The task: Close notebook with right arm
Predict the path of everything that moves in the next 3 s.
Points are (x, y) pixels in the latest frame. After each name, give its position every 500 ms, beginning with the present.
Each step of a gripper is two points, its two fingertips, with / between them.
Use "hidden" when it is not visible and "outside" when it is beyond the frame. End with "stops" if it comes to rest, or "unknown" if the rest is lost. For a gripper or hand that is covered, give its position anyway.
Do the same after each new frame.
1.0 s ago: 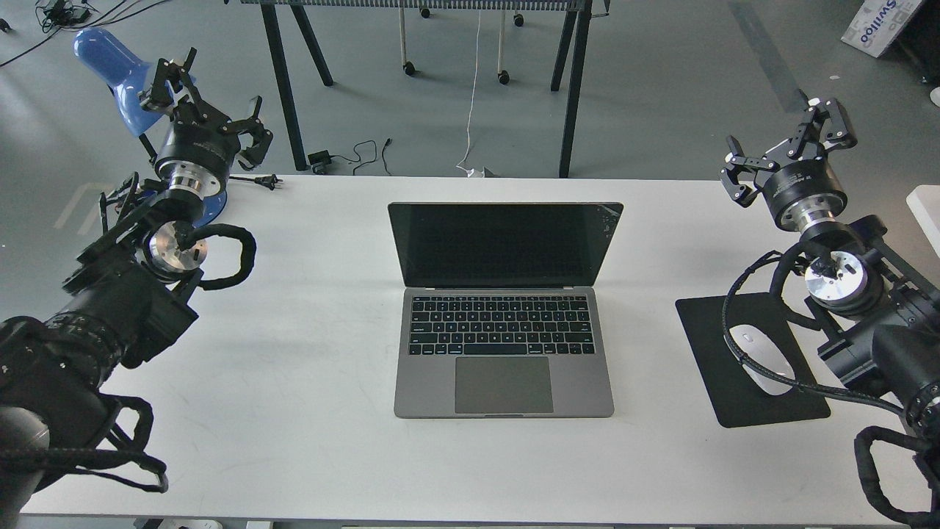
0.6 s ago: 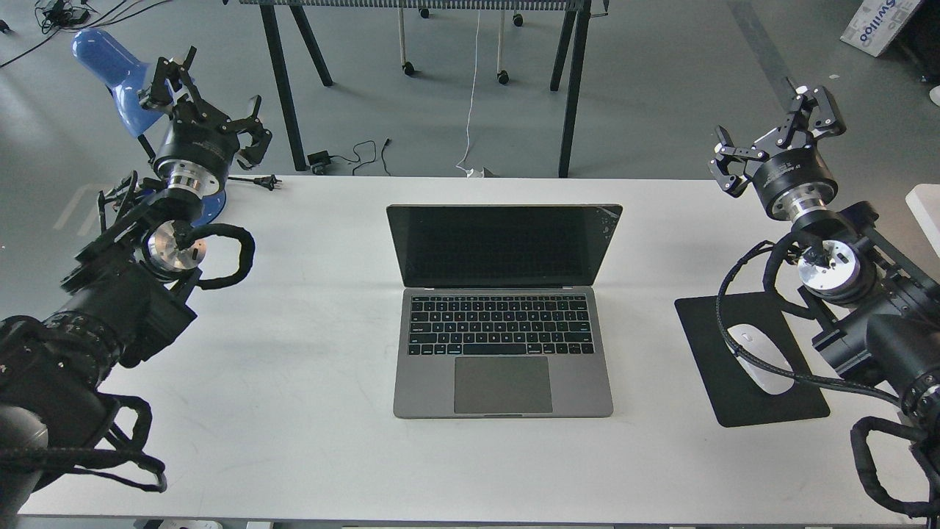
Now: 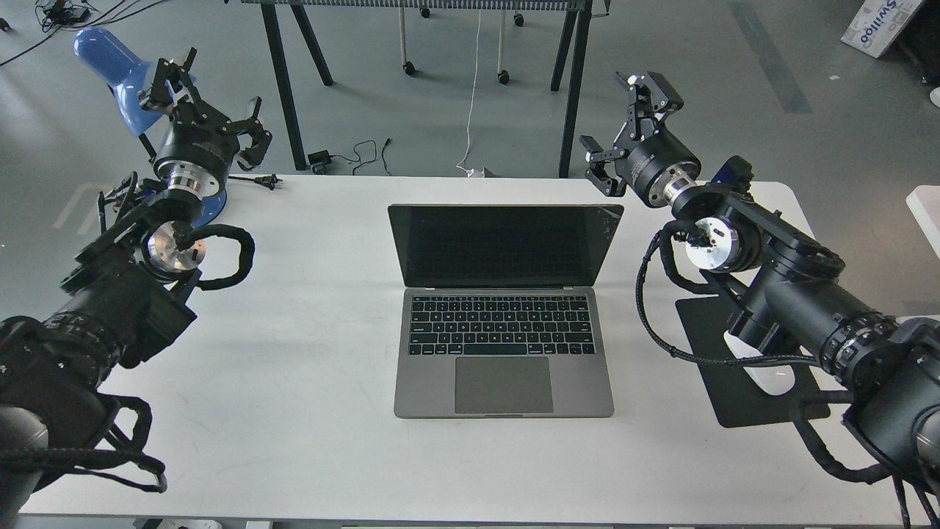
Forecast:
gray laptop: (504, 310) (504, 320) (504, 350) stops
robot's right gripper: (616, 73)/(583, 132) (577, 108)/(547, 168) (590, 164)/(564, 222) (580, 233)/(560, 290) (574, 273)/(560, 327) (573, 290)/(561, 344) (574, 262)/(558, 316)

